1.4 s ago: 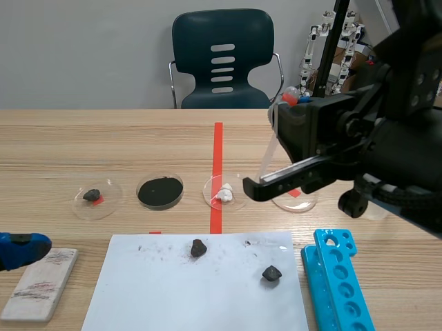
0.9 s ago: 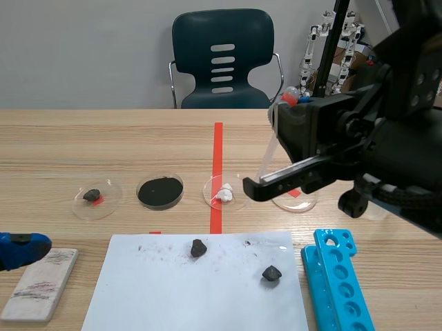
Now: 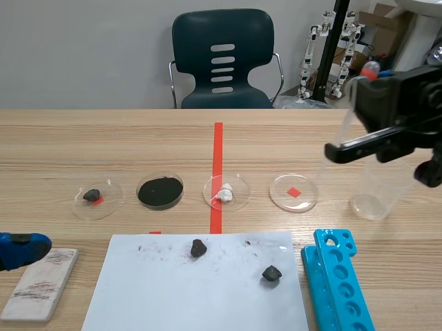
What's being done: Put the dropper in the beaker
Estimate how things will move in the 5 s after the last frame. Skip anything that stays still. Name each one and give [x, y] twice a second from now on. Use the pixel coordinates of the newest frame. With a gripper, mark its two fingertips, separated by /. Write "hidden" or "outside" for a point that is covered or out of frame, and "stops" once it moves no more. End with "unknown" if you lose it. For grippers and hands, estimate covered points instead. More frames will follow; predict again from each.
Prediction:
clear plastic dropper with red band: [351, 112] [438, 112] [441, 119] [419, 117] [409, 138] [407, 154] [405, 169] [404, 176] [402, 180] stops
right gripper: [355, 97]/[367, 84] outside outside [430, 98]/[438, 91] [412, 128]/[420, 121] [412, 145]/[419, 137] [410, 161]/[417, 153] [390, 167]/[427, 157] [378, 170]/[434, 160] stops

